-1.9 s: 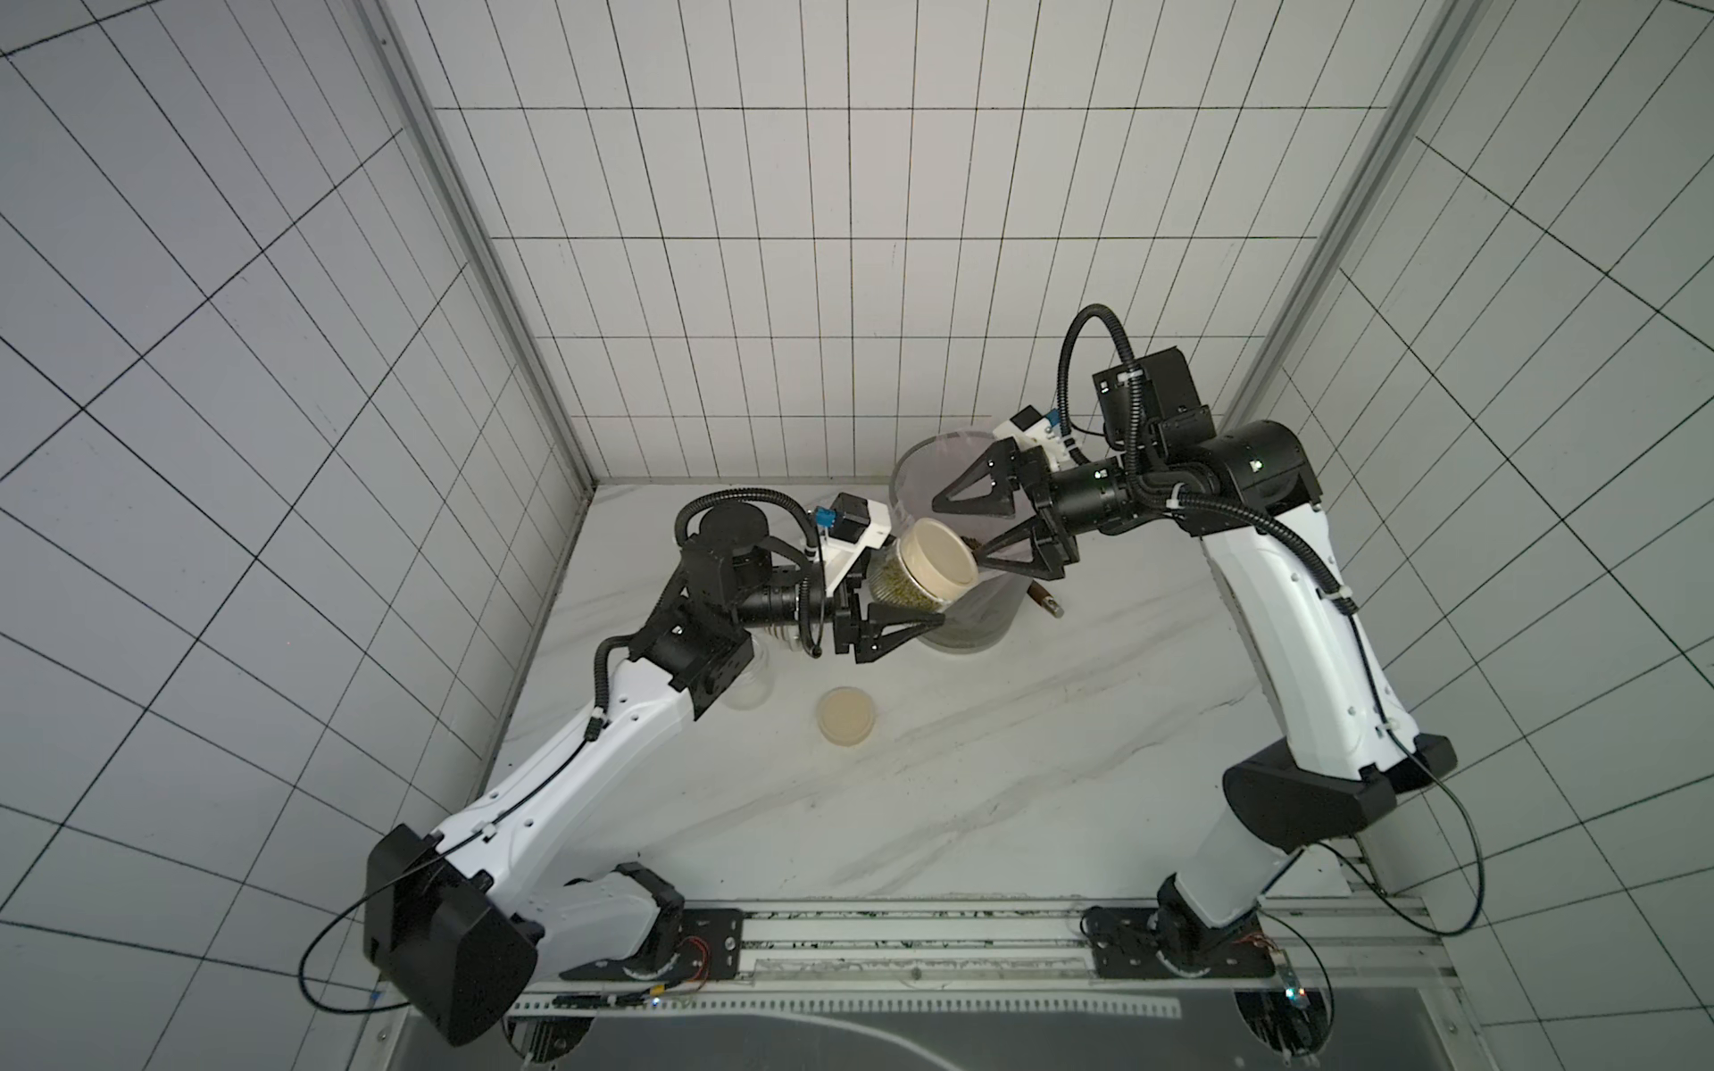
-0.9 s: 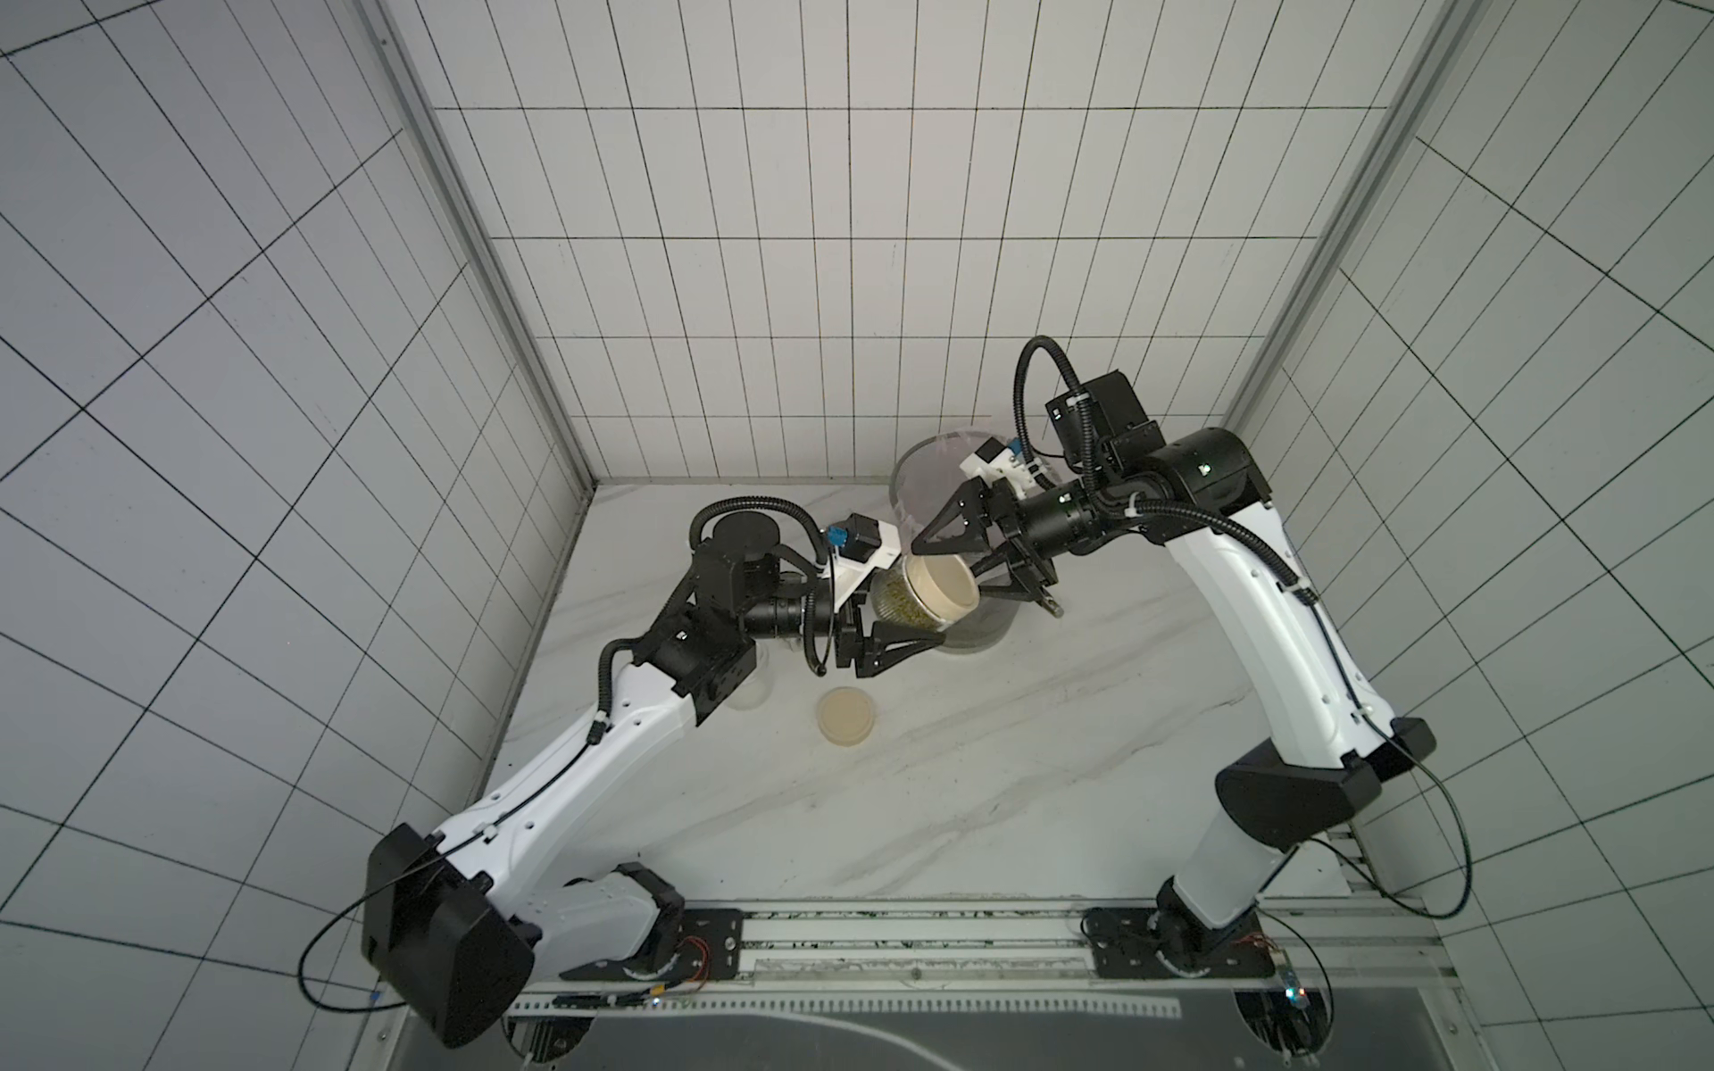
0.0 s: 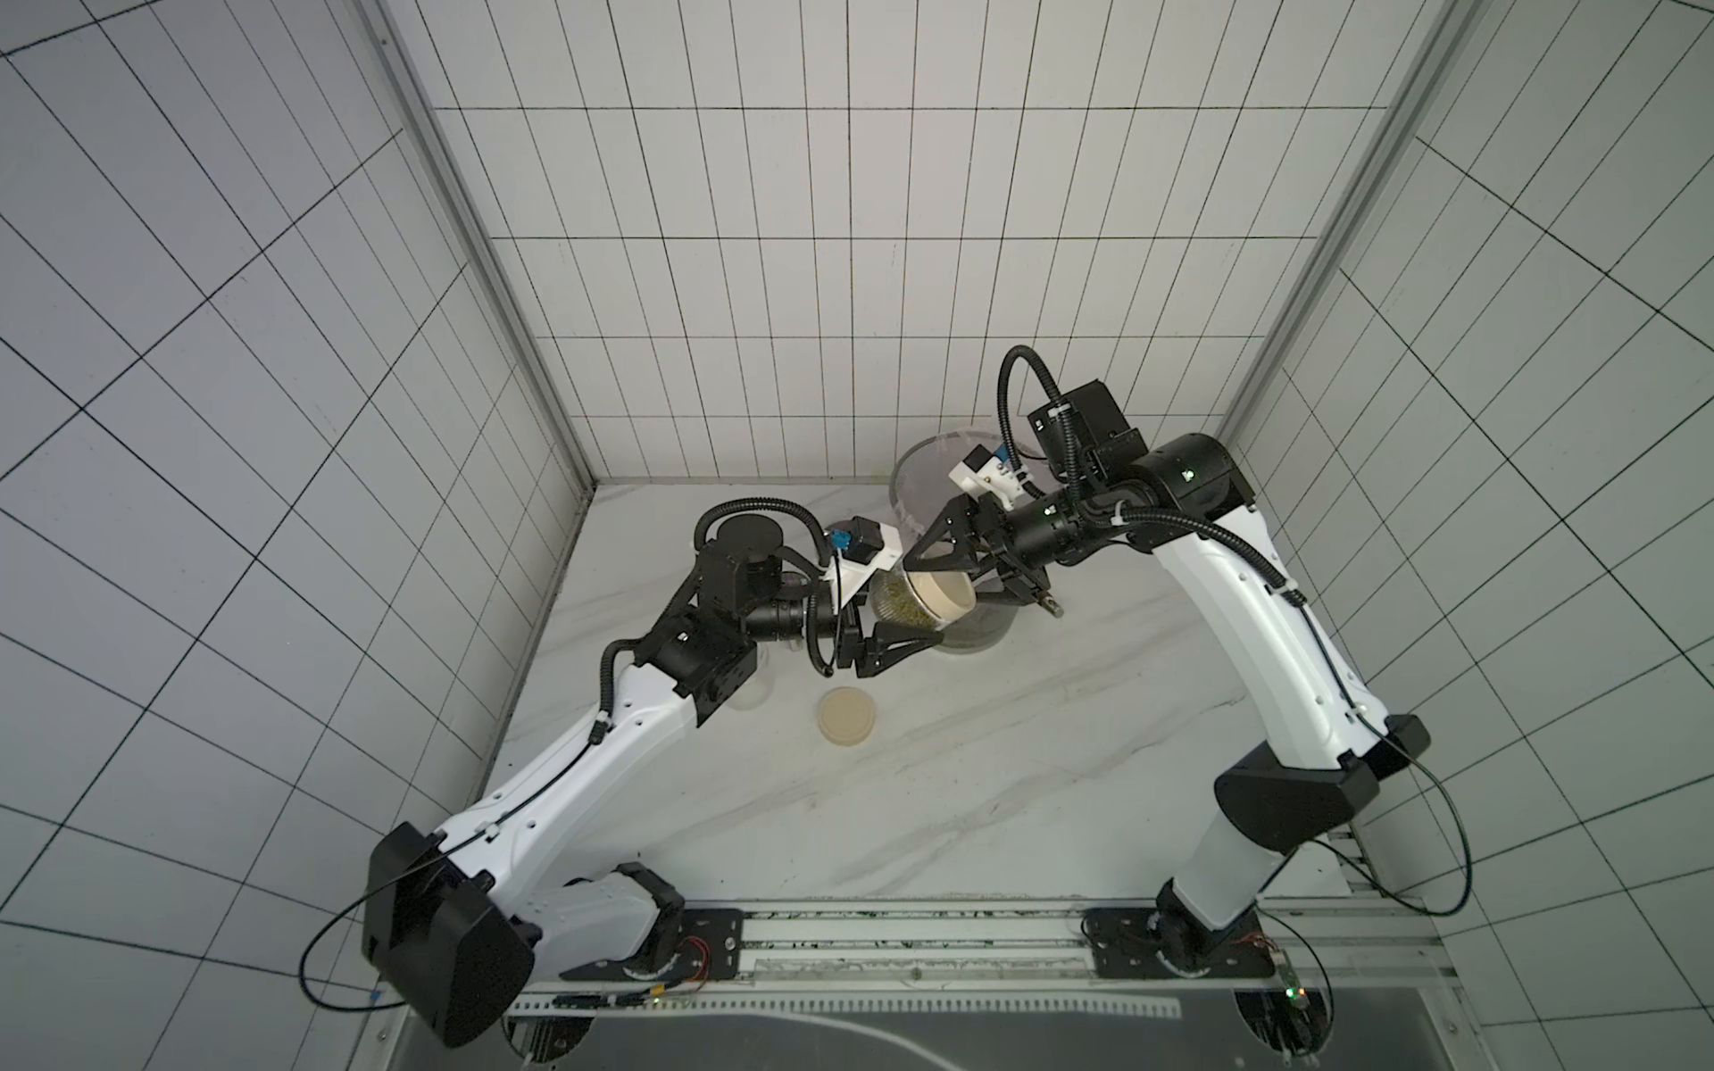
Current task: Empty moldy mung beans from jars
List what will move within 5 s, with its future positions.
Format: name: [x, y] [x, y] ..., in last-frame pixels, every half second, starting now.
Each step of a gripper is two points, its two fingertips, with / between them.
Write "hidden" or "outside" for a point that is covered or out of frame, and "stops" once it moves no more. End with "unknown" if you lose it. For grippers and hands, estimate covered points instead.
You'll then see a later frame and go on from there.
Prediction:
glass jar for mung beans: [921, 597] [921, 581] [920, 568] [916, 555] [911, 545] [910, 544] [915, 548] [913, 546] [911, 542] [909, 533] [912, 516]
beige round jar lid: [943, 589] [943, 570] [939, 554] [935, 539] [930, 529] [929, 525] [964, 465] [1068, 470] [1085, 613] [1068, 689] [1068, 705]
robot's left gripper: [924, 574]/[941, 634] [925, 563]/[944, 622] [928, 553]/[948, 606] [930, 538]/[946, 592] [932, 531]/[943, 588] [930, 531]/[940, 589] [932, 539]/[940, 592] [930, 538]/[938, 590] [926, 534]/[936, 581] [919, 528]/[931, 573] [923, 511]/[938, 551]
robot's right gripper: [905, 569]/[947, 596] [908, 561]/[948, 576] [909, 550]/[945, 547] [912, 538]/[944, 517] [913, 534]/[936, 501] [916, 535]/[936, 499] [950, 458]/[960, 425] [1037, 446]/[1061, 450] [1063, 602]/[1107, 627] [1058, 654]/[1120, 680] [1039, 461]/[1102, 475]

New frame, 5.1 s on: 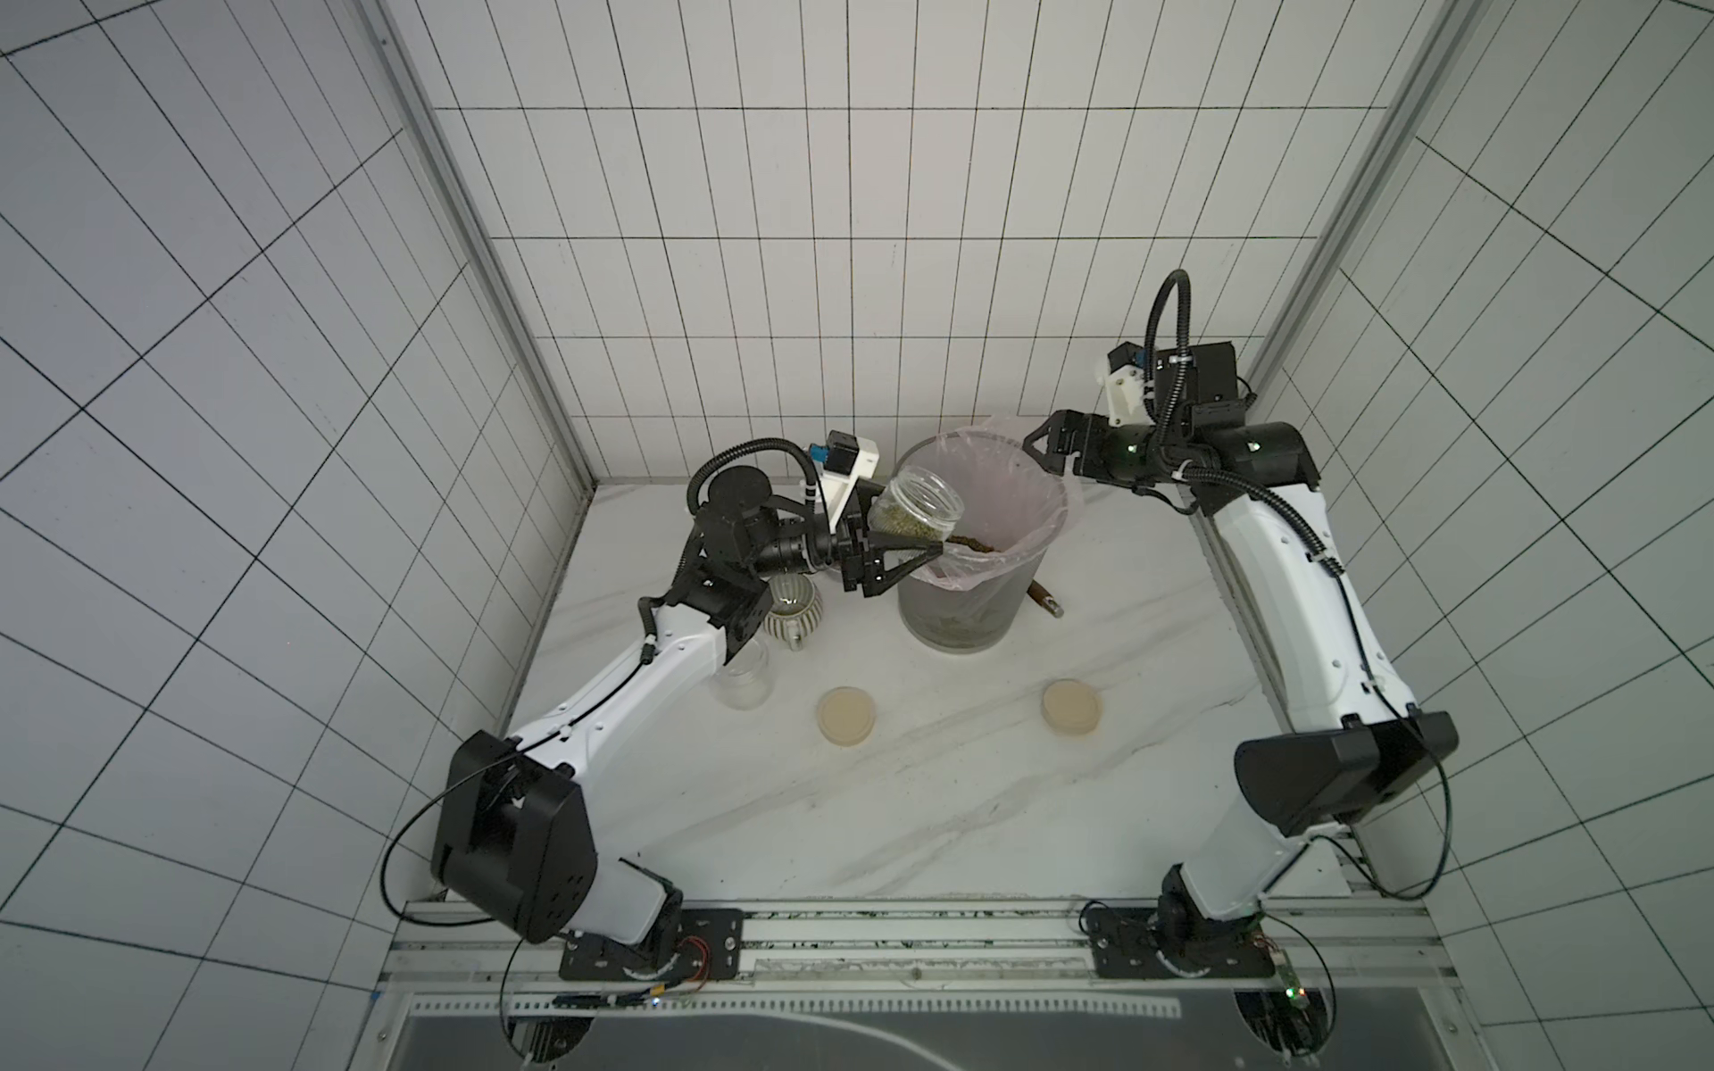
glass jar for mung beans: [913, 511] [935, 479] [940, 474] [934, 475] [930, 483] [927, 487] [927, 490] [927, 487] [928, 478] [944, 462] [961, 445]
robot's left gripper: [924, 505]/[940, 546] [941, 474]/[960, 512] [941, 470]/[965, 506] [942, 473]/[966, 509] [947, 480]/[966, 519] [948, 485]/[962, 527] [944, 488]/[956, 529] [947, 489]/[957, 529] [938, 471]/[957, 517] [931, 443]/[954, 493] [899, 412]/[937, 394]
robot's right gripper: [1024, 445]/[1081, 459] [969, 432]/[1002, 433] [963, 438]/[981, 437] [950, 465]/[964, 465] [946, 480]/[953, 479] [941, 485]/[942, 484] [936, 494]/[938, 493] [937, 493]/[937, 493] [938, 482]/[938, 483] [975, 465]/[974, 468] [984, 427]/[982, 429]

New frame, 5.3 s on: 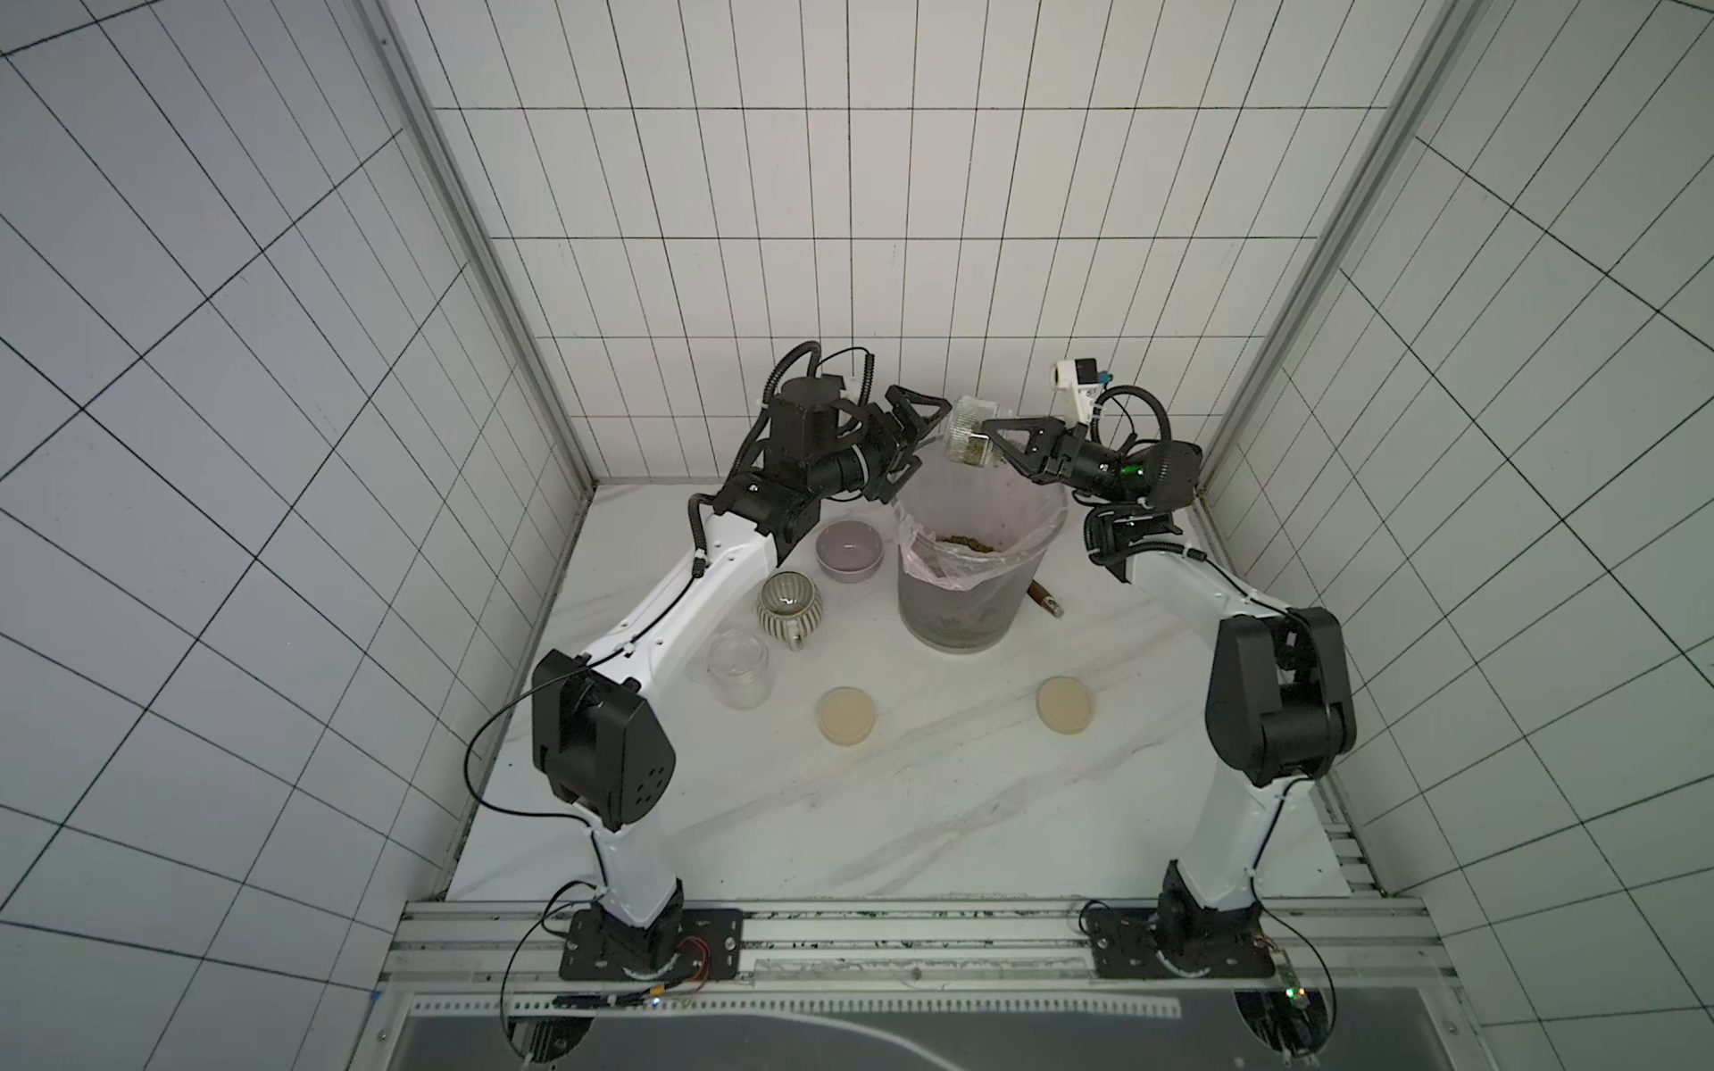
glass jar for mung beans: [972, 434] [964, 441] [955, 452] [953, 455] [953, 457] [952, 458] [954, 459] [960, 466] [967, 481] [969, 494] [969, 498]
robot's left gripper: [919, 457]/[947, 406] [952, 477]/[967, 412] [957, 476]/[971, 412] [956, 468]/[968, 414] [954, 469]/[969, 417] [949, 469]/[966, 419] [947, 468]/[970, 425] [949, 462]/[983, 431] [956, 471]/[1001, 457] [955, 479]/[1007, 482] [960, 466]/[1015, 479]
robot's right gripper: [986, 422]/[985, 424] [972, 427]/[971, 428] [952, 446]/[952, 447] [952, 450]/[952, 451] [950, 453]/[950, 454] [954, 458]/[960, 460] [1015, 440]/[1025, 441] [1021, 447]/[1032, 450] [1029, 465]/[1041, 467] [1032, 473]/[1045, 476] [1042, 473]/[1057, 476]

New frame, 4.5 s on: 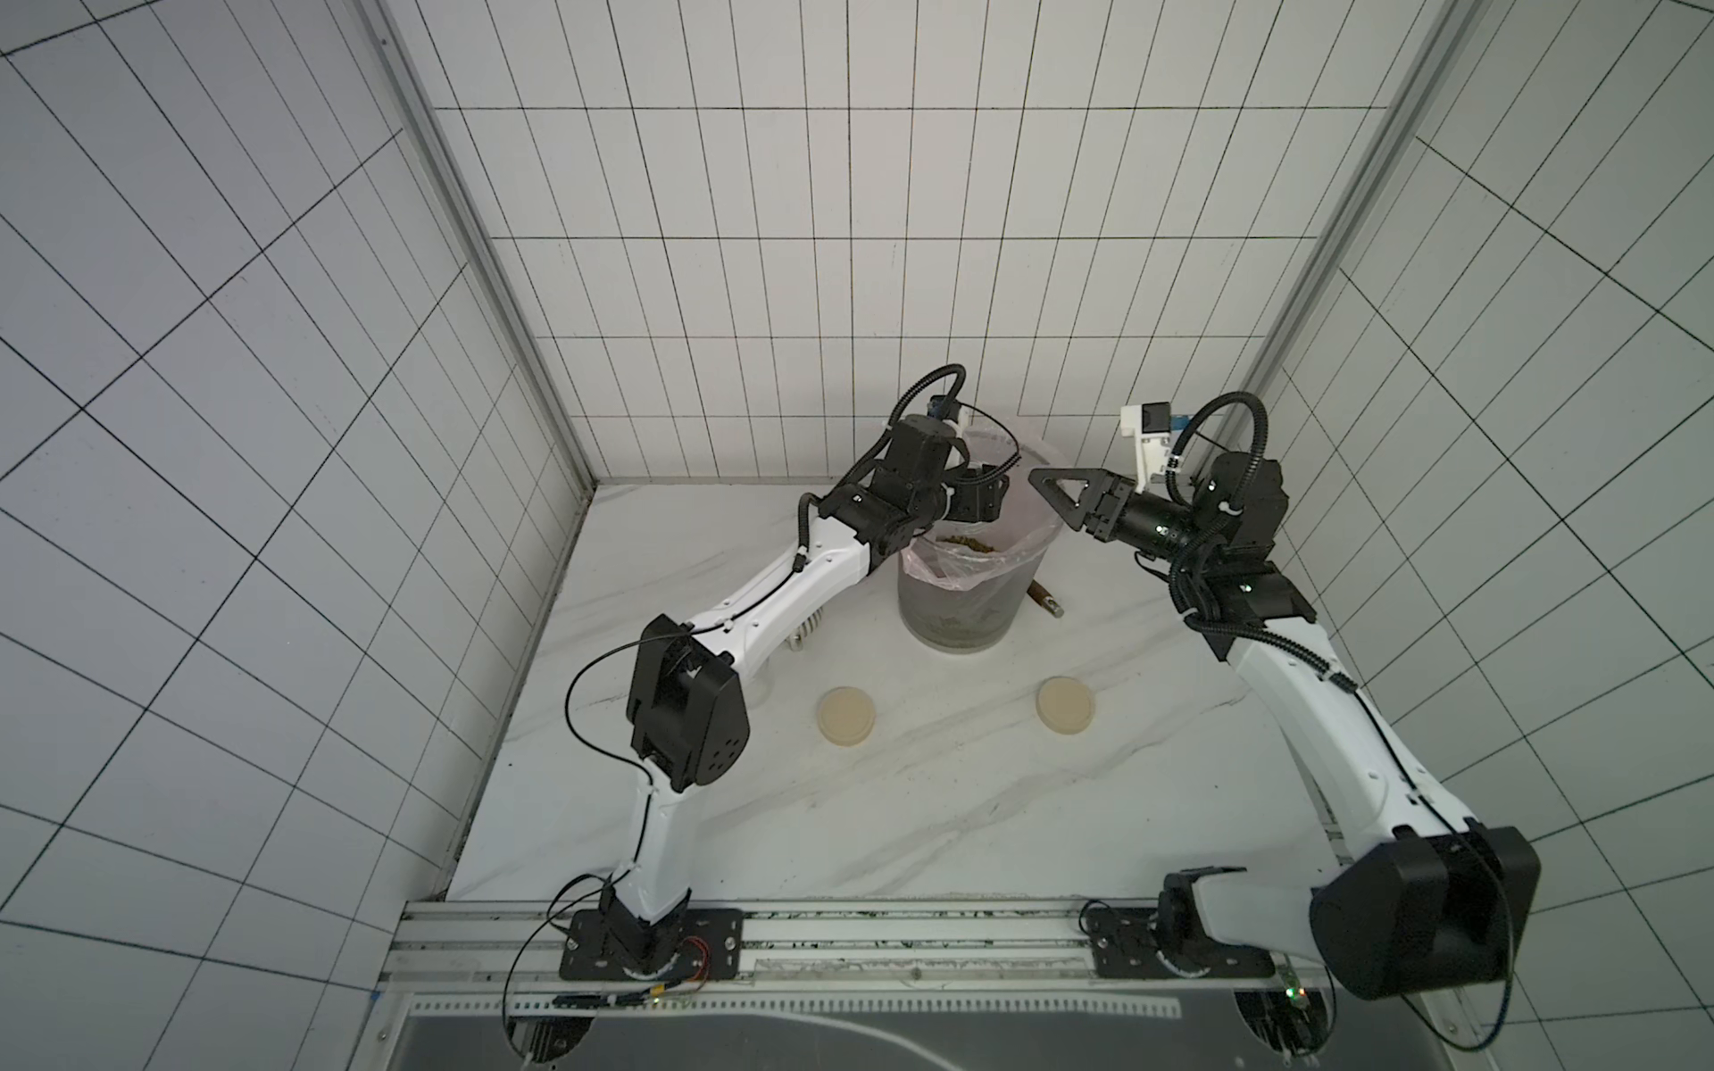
robot's left gripper: [956, 479]/[1008, 483] [960, 465]/[1016, 478] [960, 454]/[1017, 477] [957, 448]/[1012, 476] [966, 442]/[1019, 475] [975, 460]/[1021, 498] [967, 463]/[1018, 495] [978, 464]/[1036, 491] [941, 455]/[994, 450] [962, 434]/[1023, 443] [960, 445]/[1013, 478]
robot's right gripper: [1032, 474]/[1045, 477] [1044, 472]/[1058, 475] [1061, 471]/[1077, 475] [1067, 472]/[1083, 477] [1069, 475]/[1086, 482] stops

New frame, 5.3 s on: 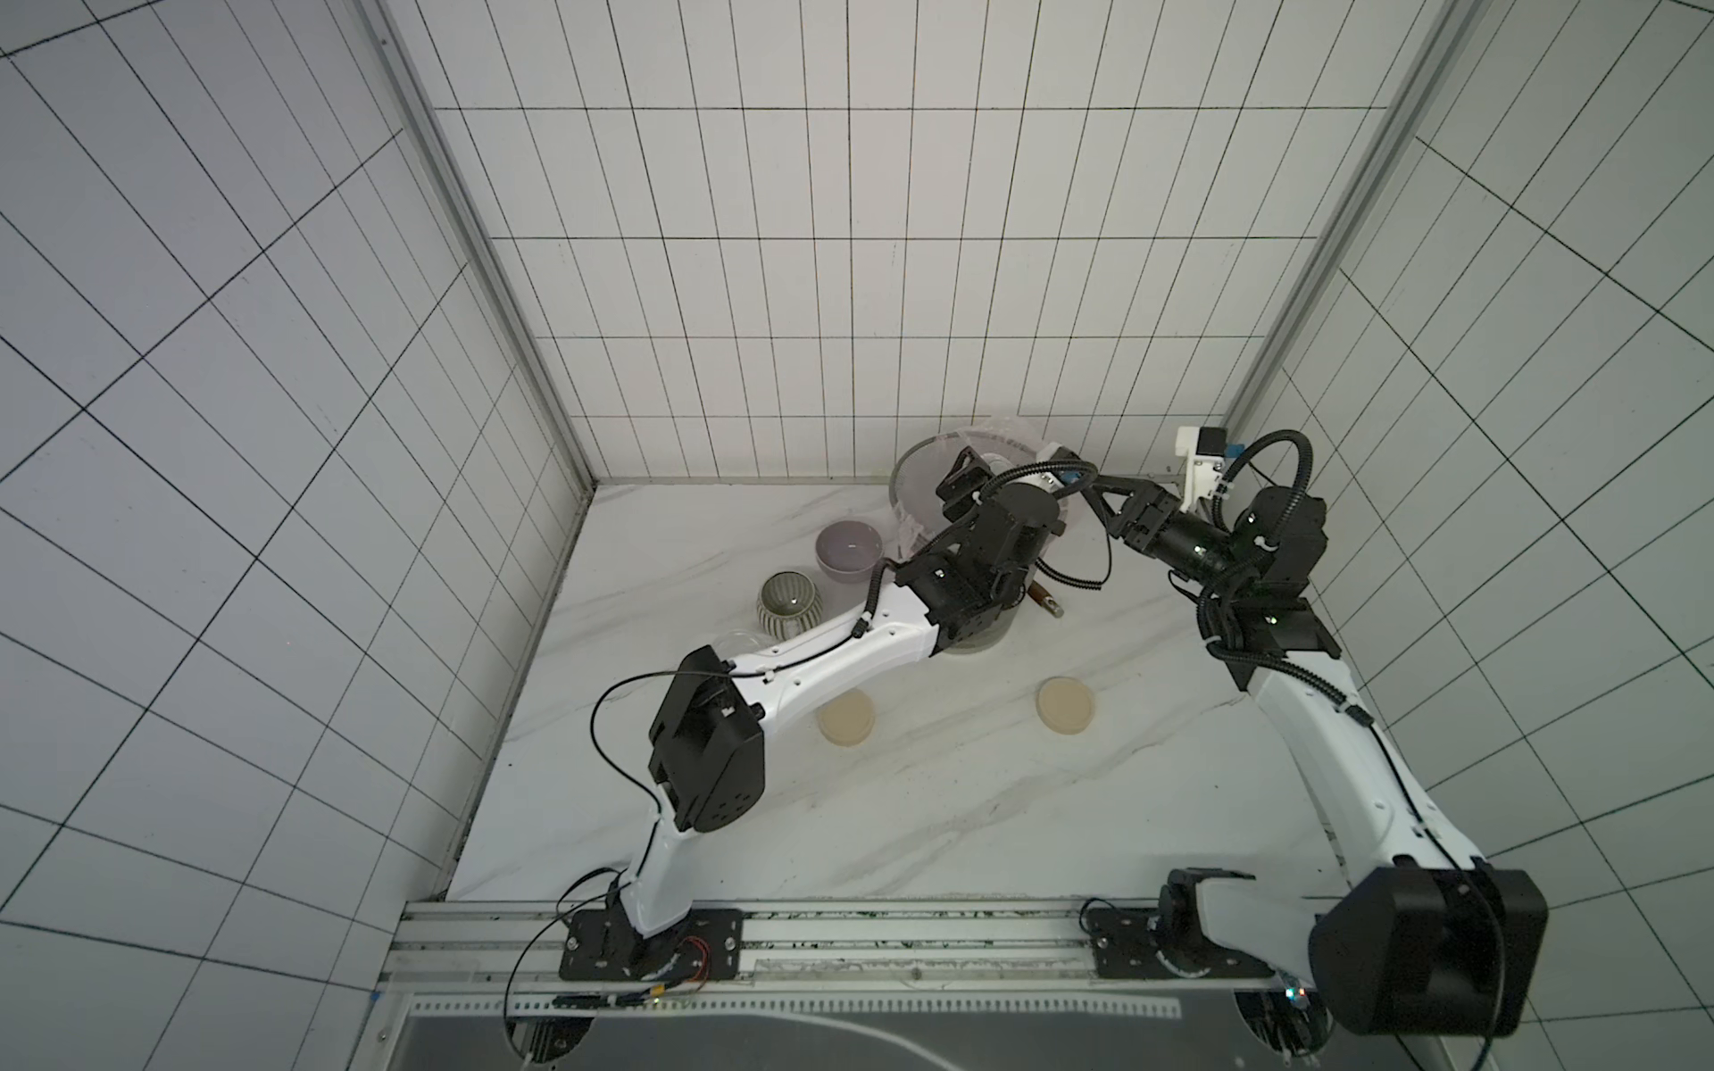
glass jar for mung beans: hidden [969, 497] [969, 493] hidden [967, 458] [984, 447] [974, 444] stops
robot's left gripper: [972, 454]/[1013, 492] [978, 457]/[1014, 495] [983, 442]/[1030, 480] [966, 438]/[1022, 467] [953, 426]/[1013, 435] [970, 435]/[1016, 418] [959, 434]/[998, 410] [961, 434]/[999, 408] stops
robot's right gripper: [1079, 477]/[1092, 487] [1080, 479]/[1092, 489] [1080, 478]/[1093, 488] [1081, 477]/[1093, 488] [1079, 479]/[1090, 488] [1001, 501]/[1005, 508] [994, 472]/[994, 476] [991, 445]/[991, 447] [983, 439]/[982, 441] stops

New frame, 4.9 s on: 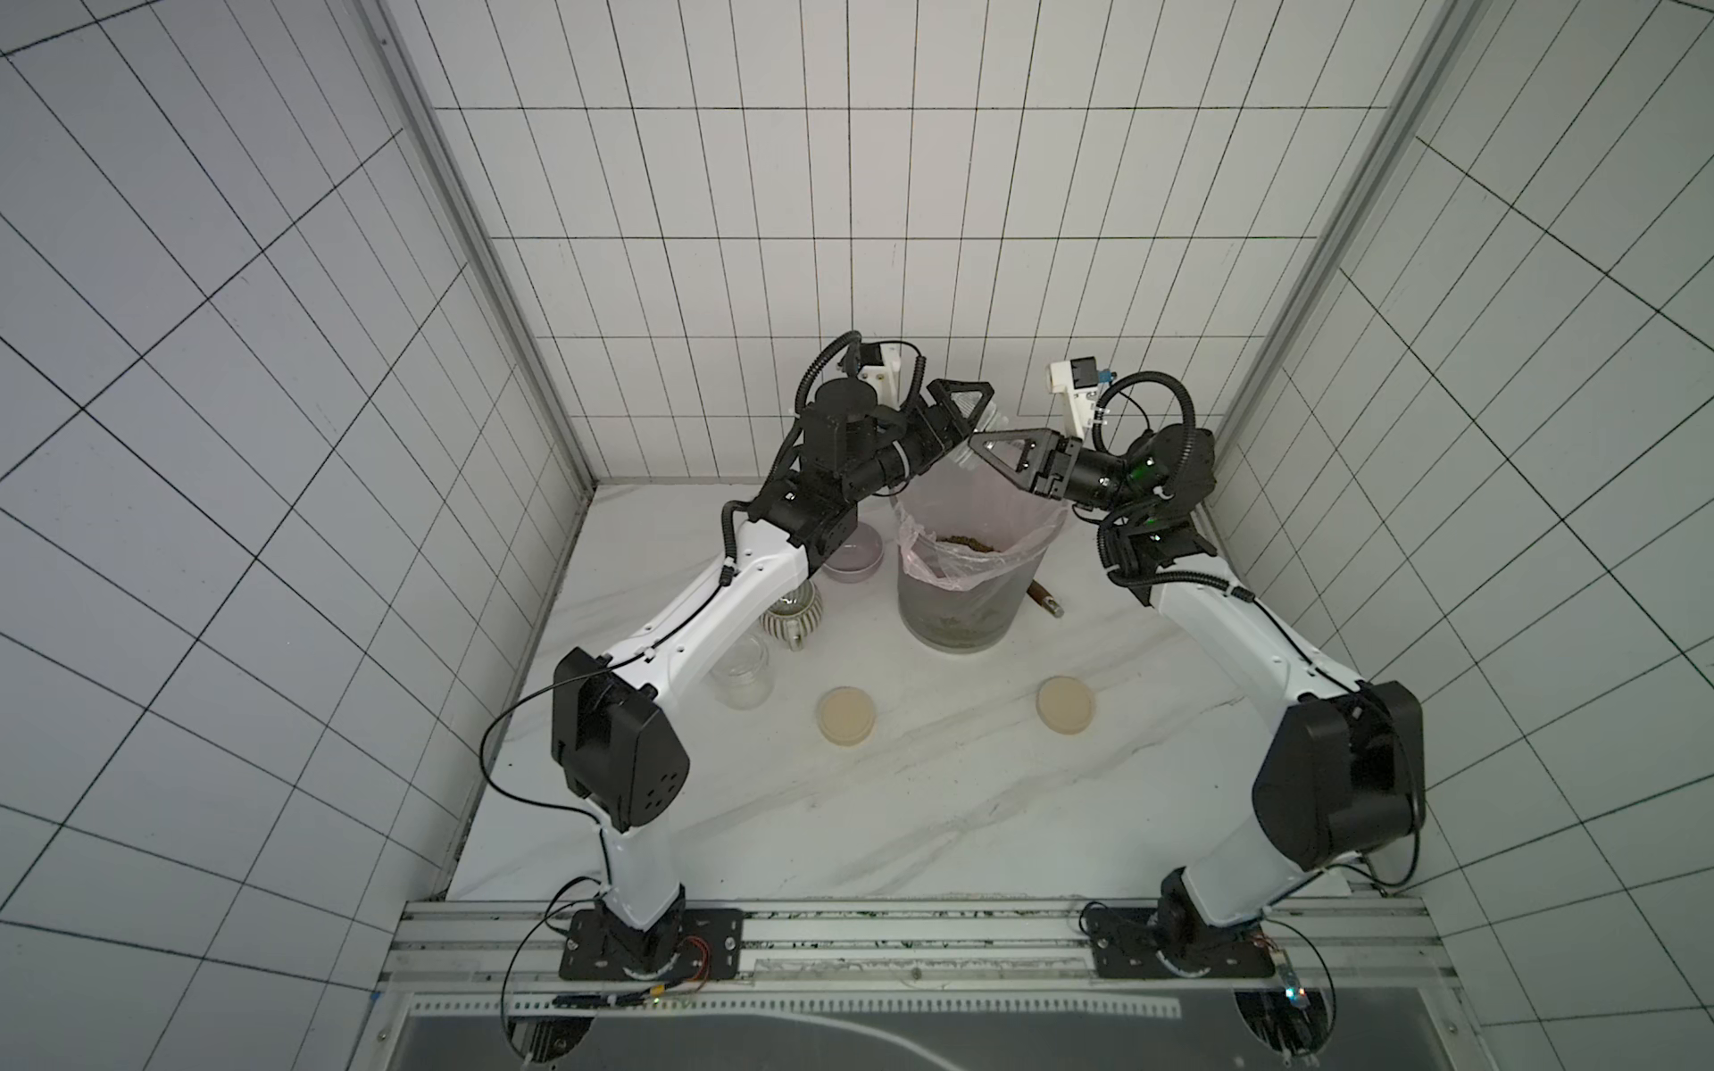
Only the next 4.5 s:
glass jar for mung beans: [961, 436] [971, 440] [985, 465] [1004, 522] [987, 674] [973, 734] stops
robot's left gripper: [959, 421]/[993, 391] [949, 429]/[992, 397] [888, 393]/[930, 360] [798, 417]/[842, 383] [791, 444]/[839, 414] [762, 468]/[815, 440] [696, 526]/[754, 494] [622, 600]/[685, 566] [590, 630]/[654, 607] [644, 619]/[708, 613]
robot's right gripper: [972, 437]/[971, 437] [974, 437]/[973, 437] [987, 451]/[987, 452] [995, 529]/[997, 529] [974, 696]/[978, 695] [955, 763]/[959, 760] [938, 775]/[970, 757] [920, 665]/[960, 644] [1085, 594]/[1153, 603] [1121, 624]/[1190, 637]

